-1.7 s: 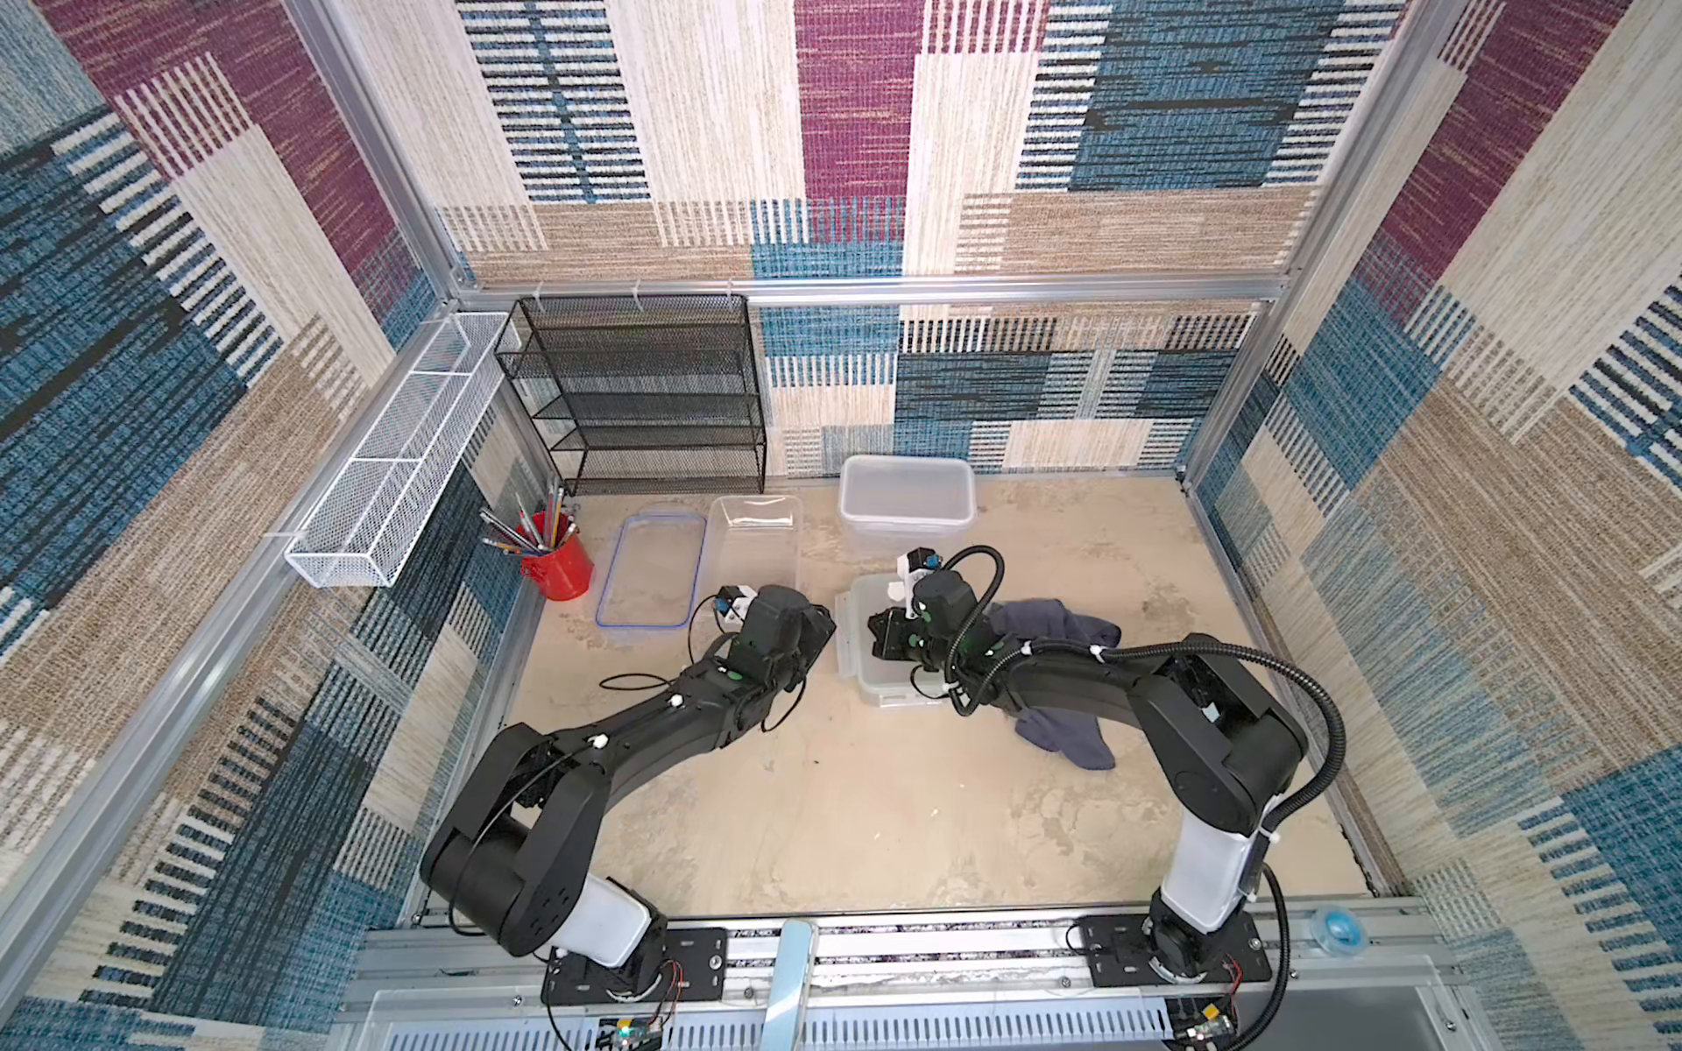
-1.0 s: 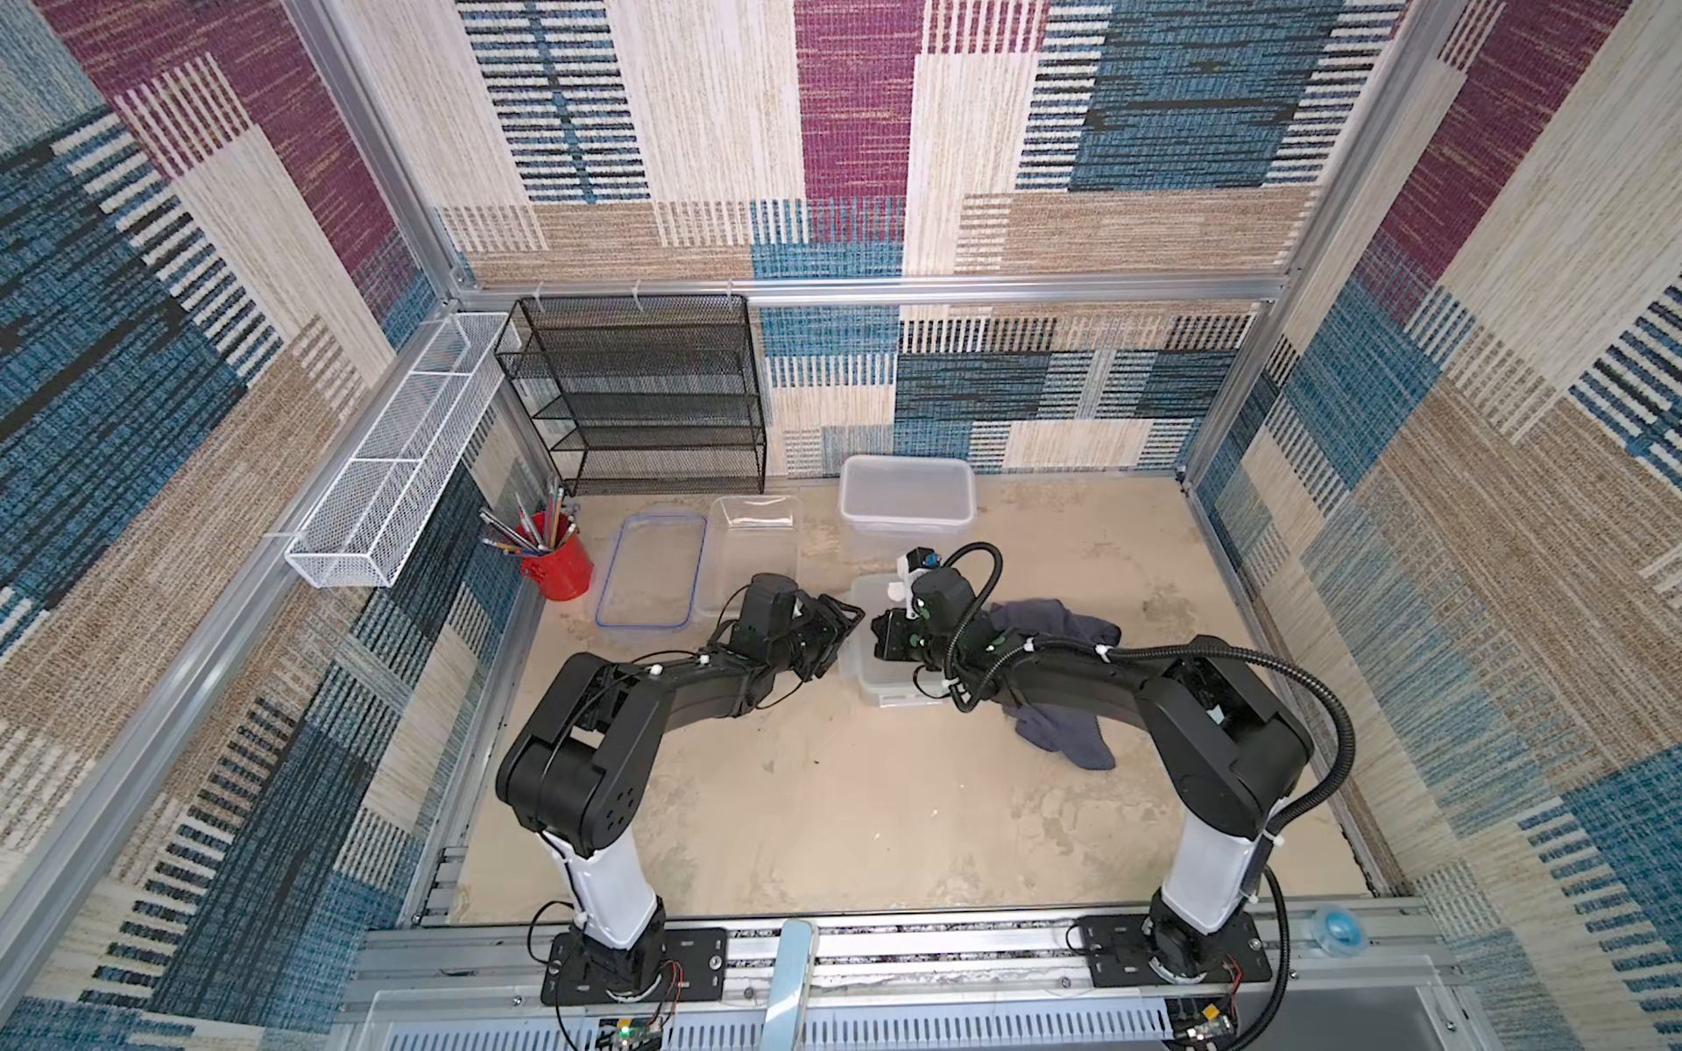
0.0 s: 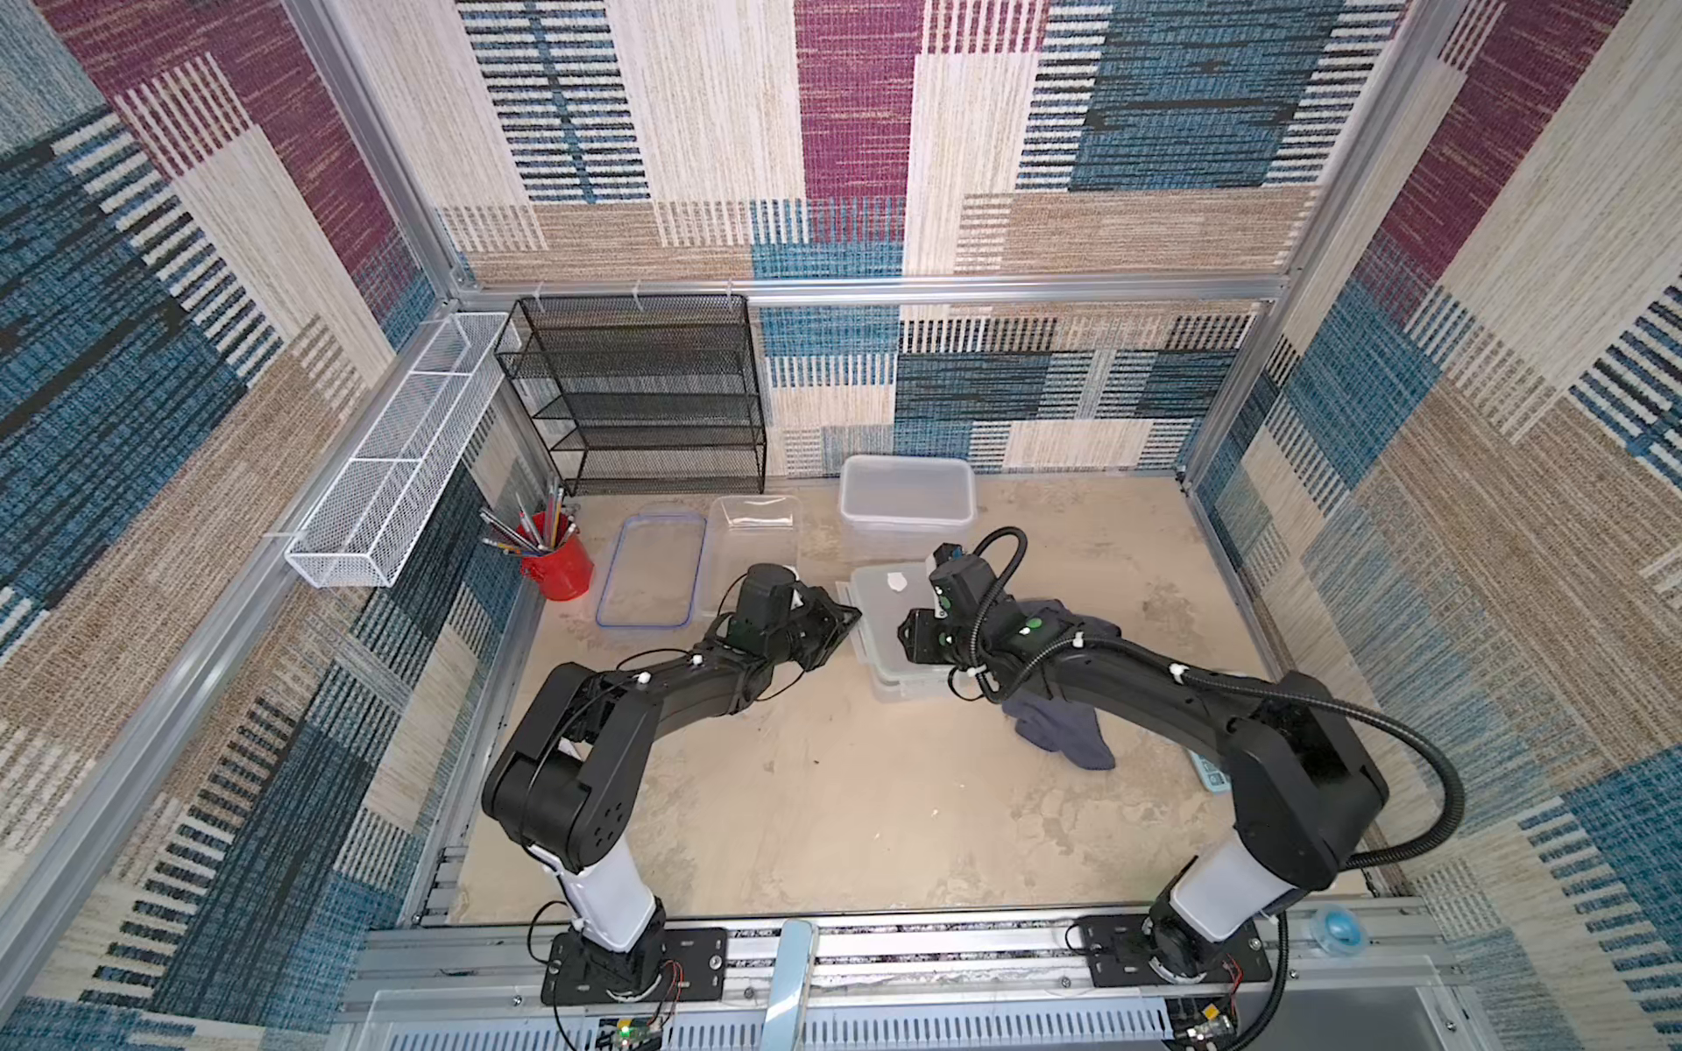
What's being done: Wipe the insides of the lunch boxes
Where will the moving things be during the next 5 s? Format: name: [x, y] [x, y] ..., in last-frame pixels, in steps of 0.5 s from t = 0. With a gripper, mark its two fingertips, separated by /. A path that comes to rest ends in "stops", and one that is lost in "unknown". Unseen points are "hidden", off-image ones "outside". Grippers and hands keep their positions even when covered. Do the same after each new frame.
clear lid with green rim: [901, 623] [936, 598] [971, 581] [803, 660] [699, 744] [690, 772] [701, 787] [710, 780] stops
robot's left gripper: [856, 615]/[858, 613] [897, 578]/[898, 576] [939, 547]/[939, 544] [785, 620]/[789, 619] [693, 717]/[698, 717] [714, 738]/[718, 738] [750, 750]/[754, 751] [759, 750]/[769, 750] [791, 678]/[849, 677] [823, 633]/[875, 620] [842, 628]/[890, 614]
robot's right gripper: [900, 630]/[925, 630] [951, 585]/[999, 586] [998, 587]/[1047, 592] [977, 589]/[1022, 593] [960, 584]/[1004, 586] [953, 584]/[997, 586] [957, 586]/[1001, 588] [963, 586]/[1006, 589] [1001, 608]/[1066, 617] [1013, 620]/[1076, 630] [1017, 646]/[1038, 650]

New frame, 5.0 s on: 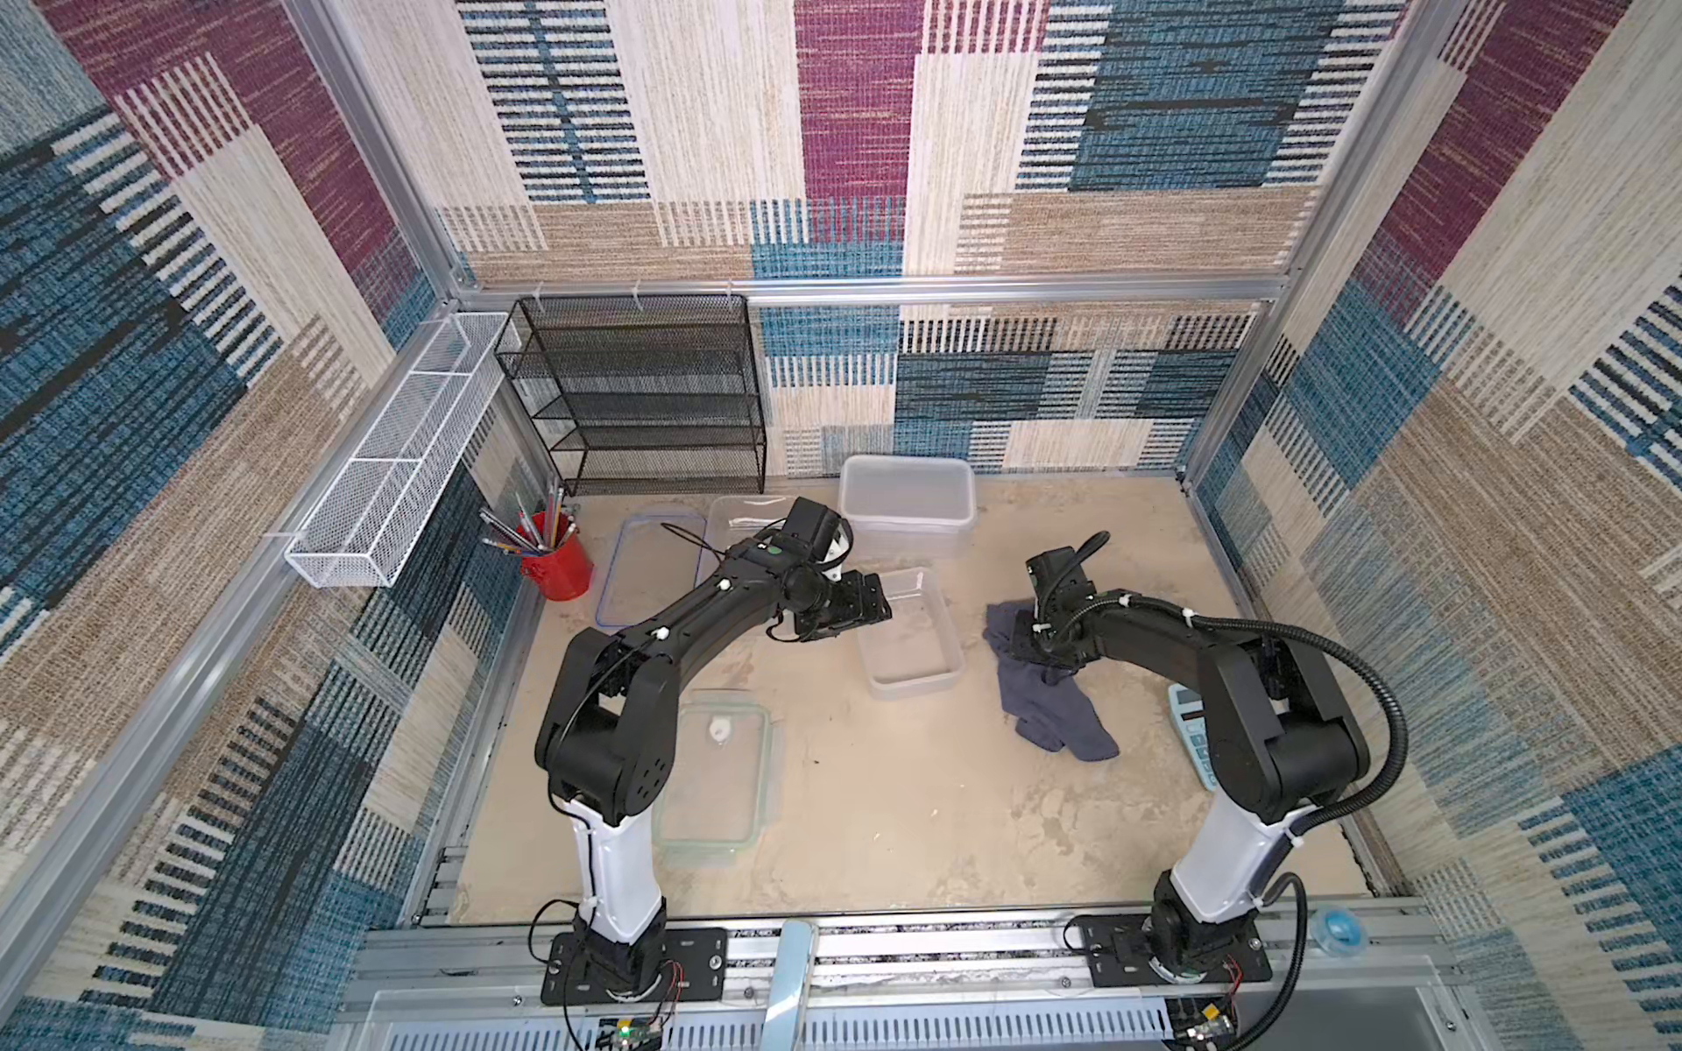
clear lunch box: [907, 631] [907, 639] [907, 648] [907, 657] [905, 672] [902, 688] stops
dark blue-grey cloth: [1046, 681] [1002, 635] [958, 589] [915, 544] [908, 607] [901, 671] [900, 696] [903, 696] [906, 696] [899, 682] [893, 686]
robot's left gripper: [841, 628]/[890, 614] [855, 632]/[882, 625] [865, 630]/[875, 628] [867, 638]/[872, 637] [860, 662]/[863, 661] [858, 675]/[862, 675] stops
robot's right gripper: [1015, 646]/[1041, 650] [1033, 562]/[1037, 563] [984, 488]/[987, 488] [909, 514]/[912, 514] [893, 647]/[896, 647] [880, 658]/[884, 657] [874, 687]/[877, 686] [884, 722]/[887, 721] [911, 701]/[914, 701] [896, 642]/[900, 642] [866, 655]/[869, 655]

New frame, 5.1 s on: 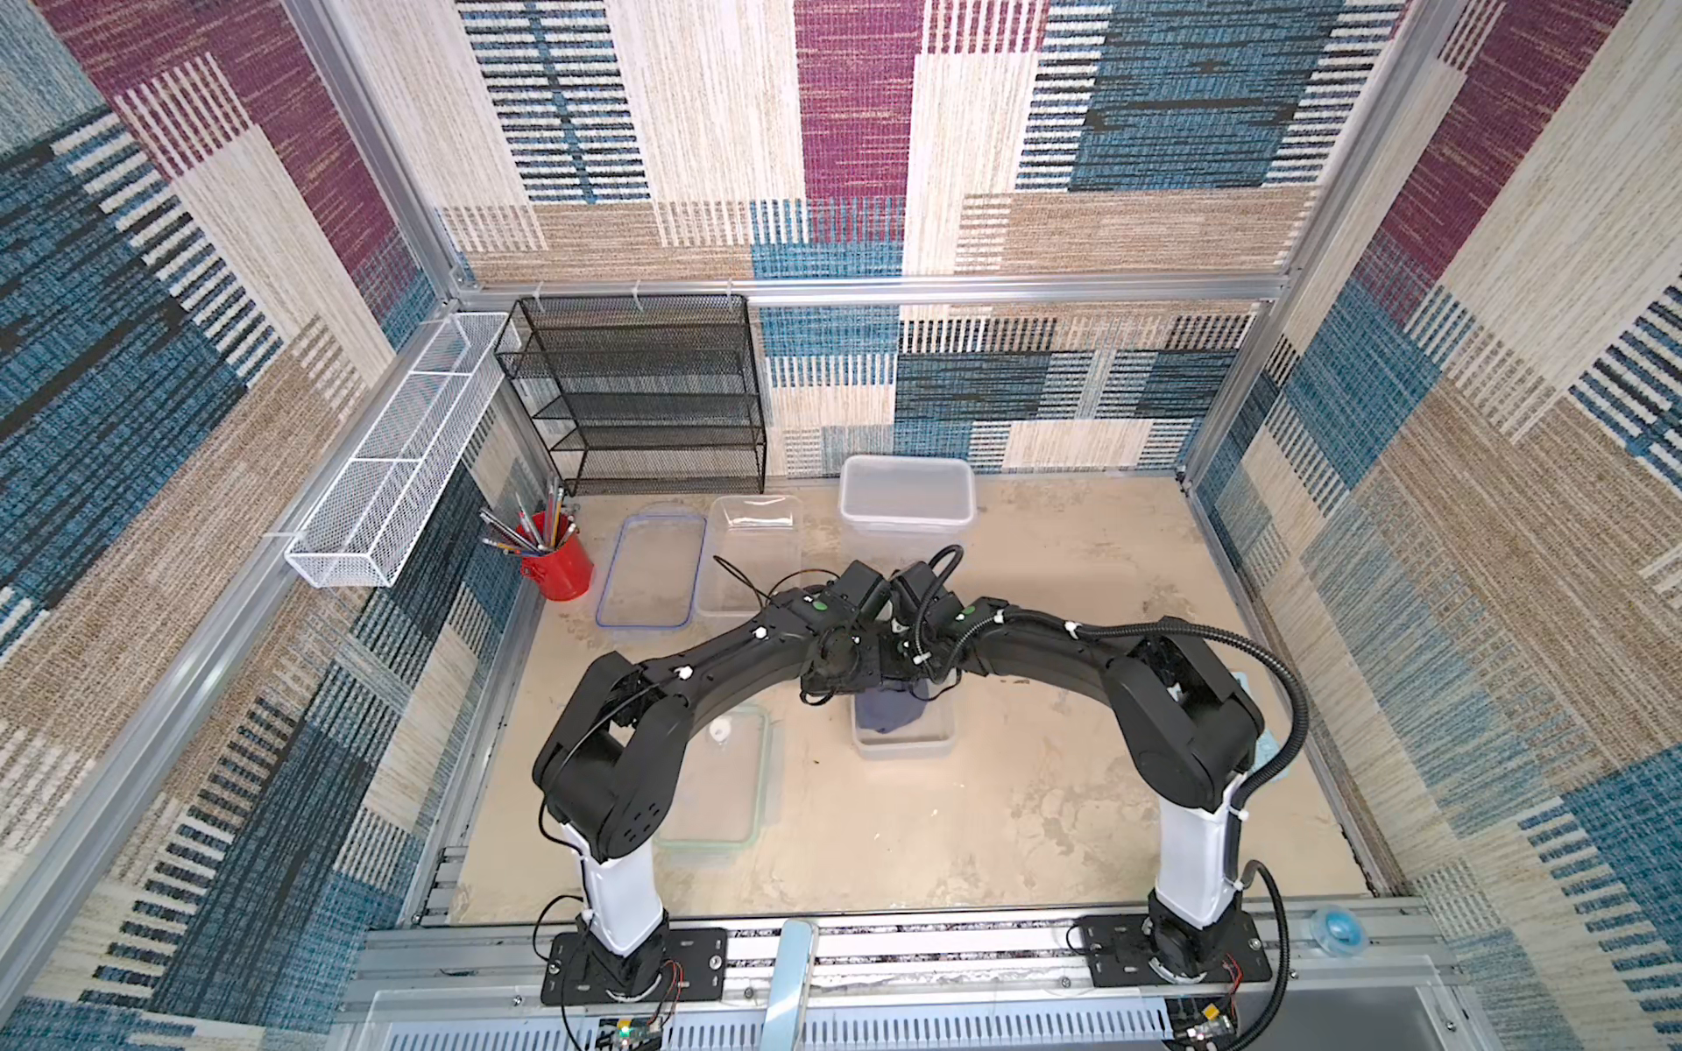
clear lunch box: [901, 694] [899, 699] [909, 691] [909, 689] [909, 694] [908, 699] [905, 688] [909, 674] [935, 627] [974, 581] [1020, 572]
dark blue-grey cloth: [893, 691] [896, 707] [915, 696] [915, 674] [904, 692] [910, 698] [952, 655] [1033, 669] [1049, 728] stops
robot's left gripper: [854, 683]/[858, 682] [853, 678]/[856, 677] [854, 677]/[858, 676] [860, 683]/[863, 683] [862, 686]/[866, 685] [860, 679]/[864, 679] [853, 678]/[857, 678] [862, 663]/[866, 663] [886, 621]/[890, 621] [927, 576]/[931, 575] [975, 577]/[978, 576]
robot's right gripper: [868, 665]/[872, 665] [871, 720]/[874, 720] [924, 703]/[927, 703] [913, 640]/[917, 640] [880, 664]/[883, 664] [894, 710]/[898, 710] [973, 596]/[977, 596] [1039, 623]/[1044, 624] [1035, 682]/[1091, 686] [1051, 639]/[1126, 649] [1059, 644]/[1134, 655]

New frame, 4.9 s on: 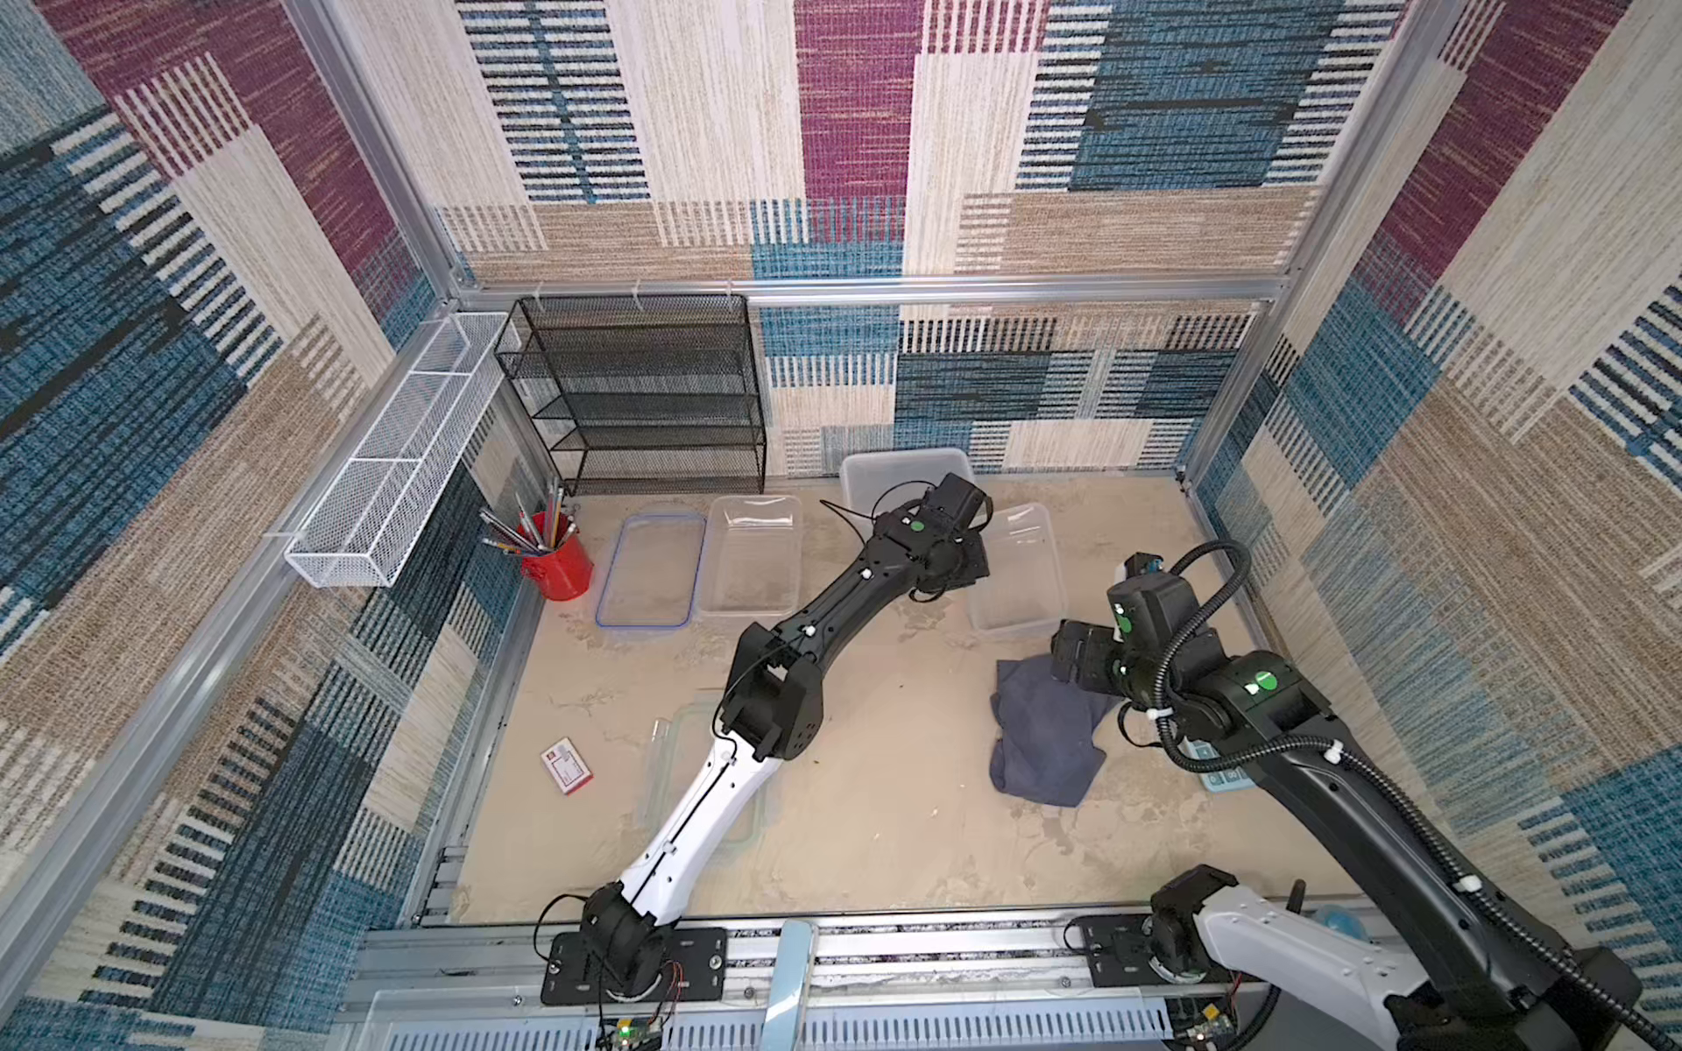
clear lunch box: [1014, 570] [1044, 580] [1071, 588] stops
translucent white lidded lunch box: [909, 494] [909, 494] [909, 494] [909, 494] [909, 494] [909, 494] [909, 494] [899, 499] [911, 521] [920, 555] [920, 559]
robot's left gripper: [969, 573]/[972, 572] [1009, 583]/[1017, 580] [1033, 579]/[1046, 573] [952, 521]/[971, 512] [817, 506]/[852, 490] [819, 501]/[855, 483] [825, 493]/[858, 472] [835, 491]/[864, 469] [851, 508]/[880, 490] [853, 556]/[885, 539] [851, 560]/[883, 542]
robot's right gripper: [1057, 641]/[1132, 652] [1068, 656]/[1143, 671] [1074, 662]/[1147, 681] [1016, 593]/[1083, 601] [988, 496]/[1035, 508] [977, 450]/[1013, 462] [961, 454]/[988, 472] [929, 466]/[949, 480] [942, 501]/[966, 514] [951, 541]/[981, 559] [965, 542]/[986, 569]

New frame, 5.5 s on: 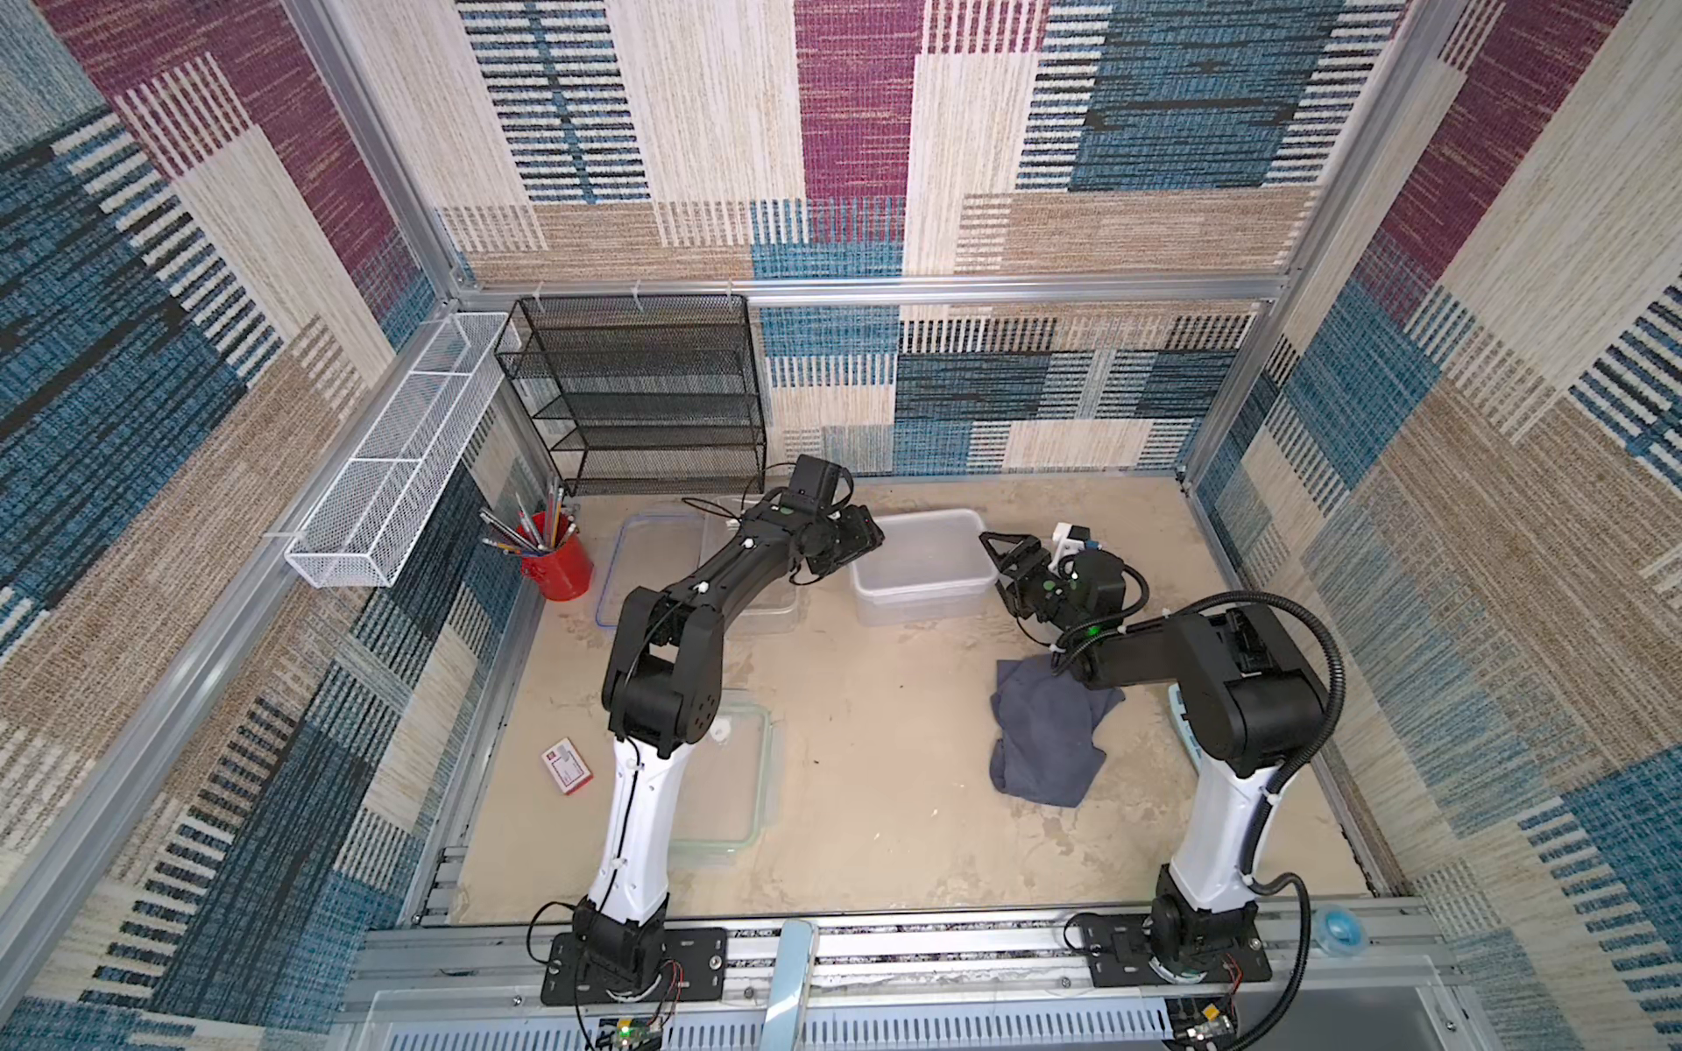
robot's right gripper: [981, 535]/[988, 564] [987, 531]/[987, 558] [987, 536]/[984, 556] [986, 541]/[984, 555] [981, 538]/[981, 552] [976, 537]/[982, 551] [974, 537]/[984, 550] [973, 537]/[987, 550] [975, 545]/[990, 552] [942, 508]/[991, 532] [936, 487]/[988, 503]

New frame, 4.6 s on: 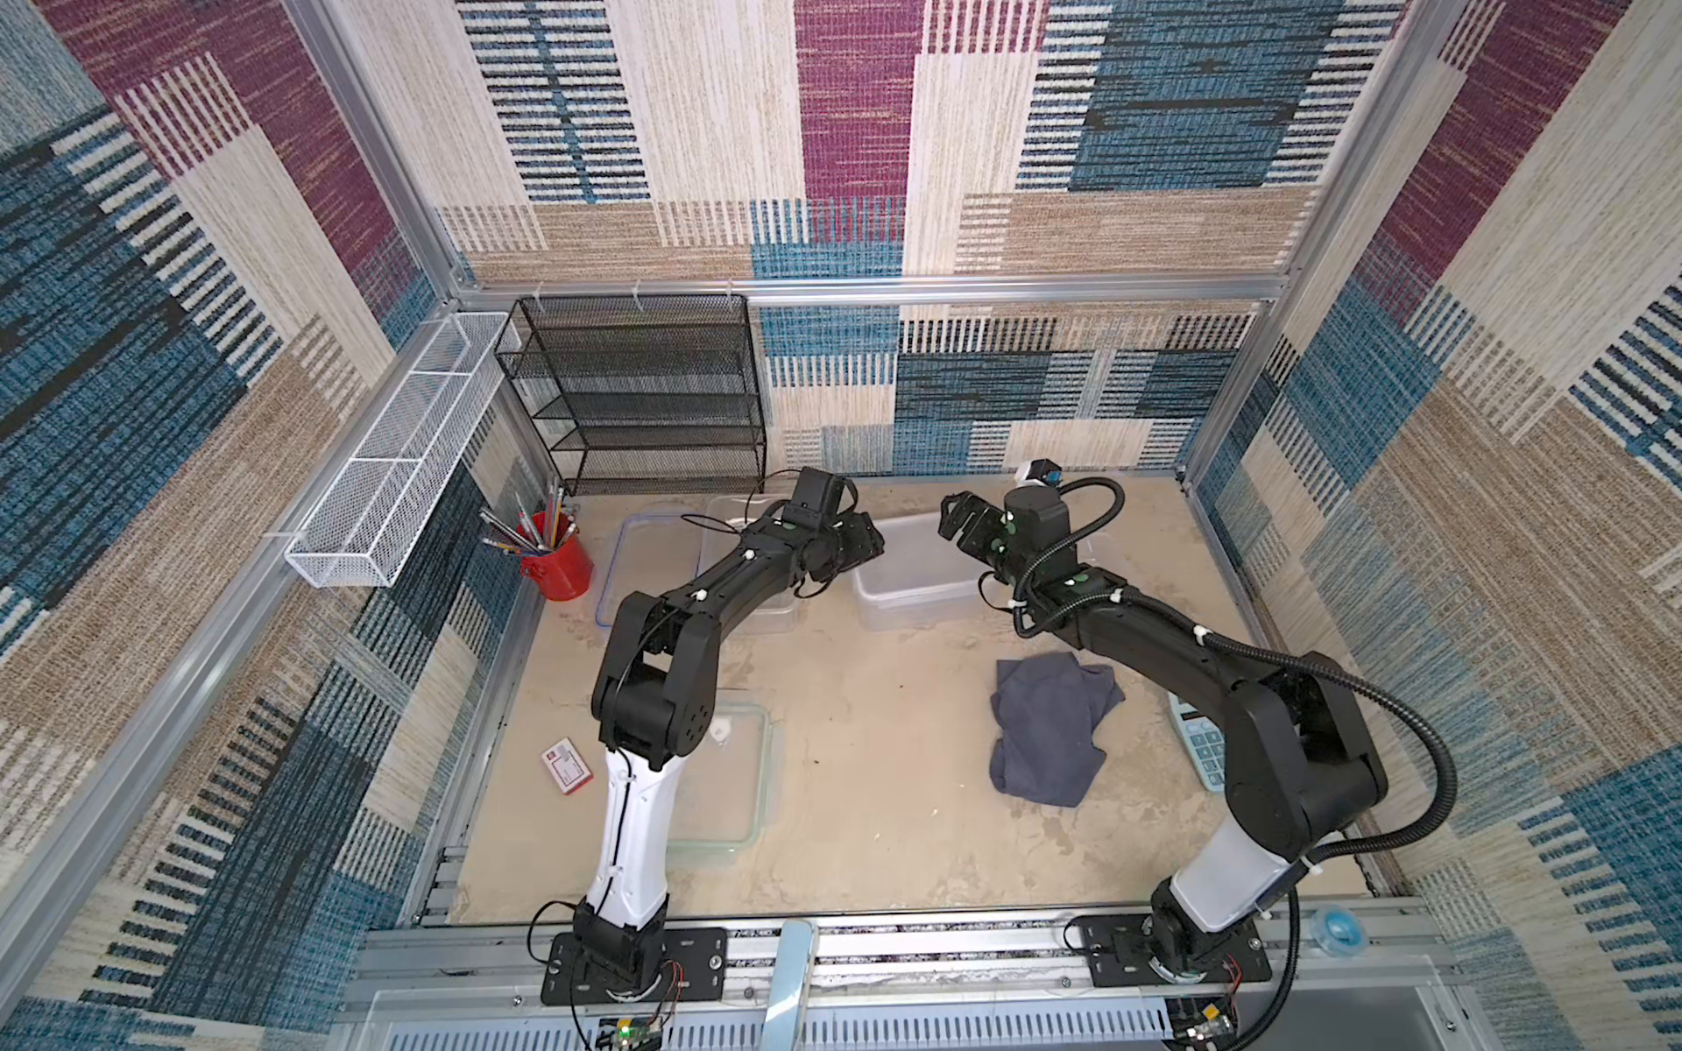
robot's right gripper: [946, 500]/[996, 525] [937, 501]/[987, 516] [952, 551]/[988, 577] [958, 554]/[975, 585] [964, 545]/[967, 570] [966, 536]/[964, 561] [965, 543]/[963, 558] [970, 546]/[968, 552] [971, 547]/[971, 559] [970, 526]/[968, 553] [963, 525]/[970, 560]

